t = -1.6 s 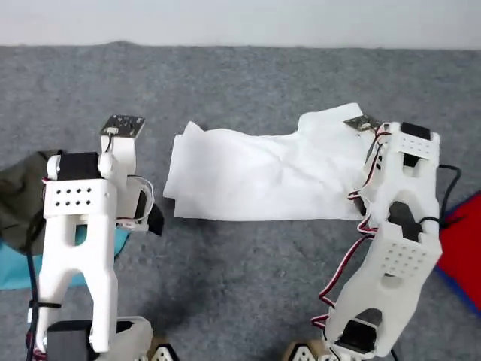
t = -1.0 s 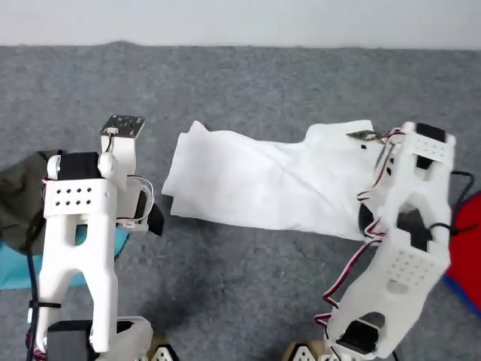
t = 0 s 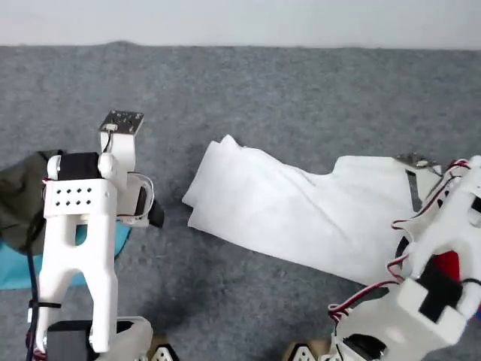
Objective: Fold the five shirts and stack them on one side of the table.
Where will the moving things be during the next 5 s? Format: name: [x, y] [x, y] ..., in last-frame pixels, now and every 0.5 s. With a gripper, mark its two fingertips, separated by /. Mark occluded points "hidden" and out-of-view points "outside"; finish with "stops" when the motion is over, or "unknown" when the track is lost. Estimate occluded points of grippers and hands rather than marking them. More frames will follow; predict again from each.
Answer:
white shirt: [304, 213] [304, 213] [304, 213] [304, 213] [304, 213] [299, 216] [275, 229] [259, 234] stops
left gripper: [161, 226]/[125, 222] [193, 209]/[158, 205] [220, 198]/[185, 193] [224, 208]/[190, 197] [210, 214]/[189, 203] [194, 218]/[185, 213] [165, 252]/[153, 245] [144, 256]/[122, 245] [99, 233]/[76, 232] [89, 226]/[59, 231] [89, 227]/[59, 232]
right gripper: [398, 254]/[416, 256] [397, 245]/[416, 246] [395, 238]/[415, 237] [394, 239]/[414, 237] [394, 240]/[414, 238] [391, 237]/[411, 234] [373, 223]/[394, 213] [350, 213]/[371, 199] [343, 191]/[364, 176] [336, 190]/[358, 172] [331, 196]/[352, 179]

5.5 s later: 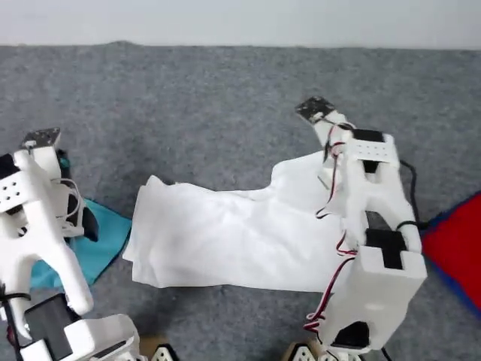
white shirt: [259, 234] [259, 234] [259, 234] [259, 234] [259, 234] [256, 235] [251, 239] stops
left gripper: [96, 241]/[65, 243] [102, 252]/[71, 252] [108, 262]/[77, 262] [111, 268]/[80, 267] [114, 274]/[83, 272] [114, 275]/[83, 273] [114, 275]/[83, 273] [115, 264]/[84, 262] [152, 219]/[114, 214] [163, 218]/[133, 210] [154, 216]/[141, 211]
right gripper: [338, 187]/[359, 171] [337, 178]/[359, 164] [337, 170]/[359, 156] [333, 172]/[350, 161] [329, 174]/[341, 166] [327, 189]/[335, 184] [330, 247]/[337, 244] [329, 260]/[342, 255] [343, 255]/[361, 244] [366, 259]/[386, 248] [374, 266]/[395, 258]

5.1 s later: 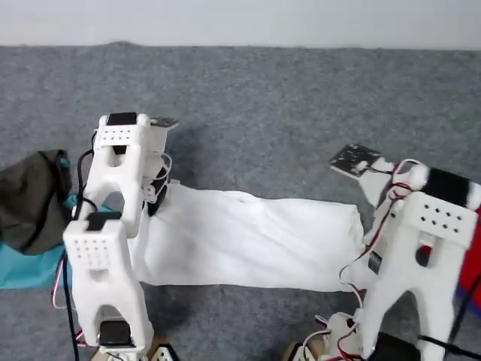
white shirt: [250, 240] [288, 244] [310, 242] [314, 241] [311, 244] [311, 244] [311, 244] [310, 246] [312, 240] [348, 186] [451, 193]
left gripper: [151, 214]/[143, 211] [263, 227]/[256, 221] [338, 219]/[331, 211] [361, 213]/[348, 201] [337, 198]/[316, 186] [246, 199]/[234, 193] [199, 229]/[184, 222] [197, 231]/[177, 223] [194, 243]/[171, 230] [192, 250]/[168, 235] [192, 250]/[168, 235]
right gripper: [374, 268]/[396, 259] [434, 275]/[454, 272] [467, 299]/[479, 298] [470, 303]/[479, 303] [445, 285]/[462, 283] [362, 246]/[389, 243] [348, 244]/[377, 244] [340, 256]/[365, 257] [342, 242]/[354, 243] [375, 178]/[384, 180] [461, 205]/[465, 210]

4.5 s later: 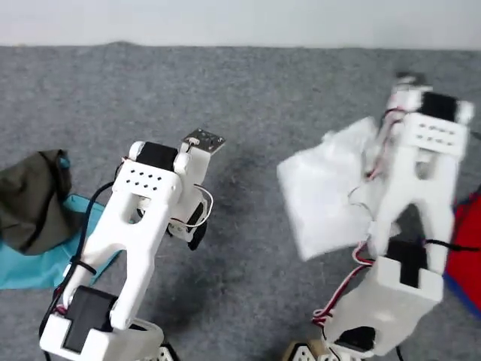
white shirt: [348, 186] [451, 193] [476, 222] [478, 242] stops
left gripper: [192, 250]/[168, 235] [192, 250]/[168, 235] [192, 251]/[168, 236] [191, 254]/[168, 239] [173, 241]/[148, 230] [87, 194]/[62, 202] [16, 215]/[10, 233] outside outside [56, 162]/[40, 169] [54, 181]/[34, 189]
right gripper: [375, 178]/[384, 180] [461, 205]/[465, 210] outside outside outside [438, 211]/[460, 224] [388, 203]/[417, 211] [374, 213]/[406, 217] [371, 225]/[406, 225] stops

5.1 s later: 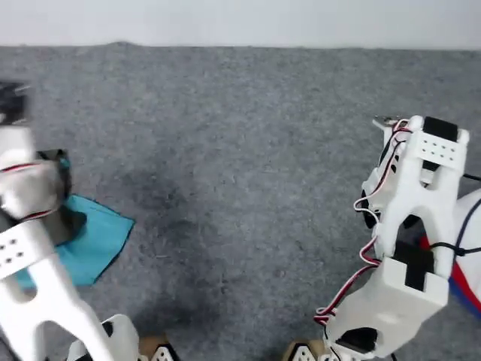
dark olive shirt: [33, 203] [33, 203] [33, 203] [26, 184] [18, 165] [97, 200] [176, 235] [176, 235] [176, 235] [178, 232] [180, 229]
left gripper: [54, 185]/[32, 193] [11, 196]/[0, 217] [21, 193]/[0, 220] [12, 165]/[0, 182] [3, 137]/[0, 143] [81, 118]/[57, 121] [159, 100]/[114, 100] [85, 137]/[45, 146] [18, 226]/[0, 248] [21, 238]/[0, 259] [23, 249]/[0, 270]
right gripper: [371, 226]/[406, 226] [365, 242]/[399, 240] [365, 242]/[399, 240] [365, 243]/[399, 240] [365, 244]/[398, 241] [361, 243]/[395, 240] [358, 241]/[392, 238] [293, 239]/[322, 226] [224, 307]/[238, 281] [226, 273]/[237, 256] [227, 239]/[236, 231]

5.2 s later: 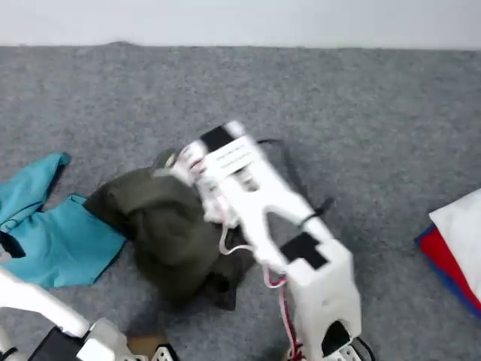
dark olive shirt: [180, 228] [265, 217] [265, 217] [265, 217] [265, 217] [266, 214] [263, 197] [262, 187] stops
left gripper: [24, 254]/[0, 275] [31, 259]/[1, 278] [35, 263]/[5, 281] [35, 263]/[5, 281] [35, 263]/[5, 281] [35, 263]/[5, 281] [35, 263]/[5, 281] [35, 263]/[5, 281] [81, 243]/[47, 254] [197, 197]/[159, 191] [246, 178]/[213, 172]
right gripper: [228, 226]/[235, 221] [337, 212]/[346, 210] [313, 187]/[337, 174] [298, 236]/[319, 221] [288, 273]/[304, 259] [300, 252]/[307, 247] [298, 188]/[306, 182] [296, 152]/[311, 142] [298, 169]/[323, 152] [323, 206]/[349, 193] [360, 235]/[389, 227]

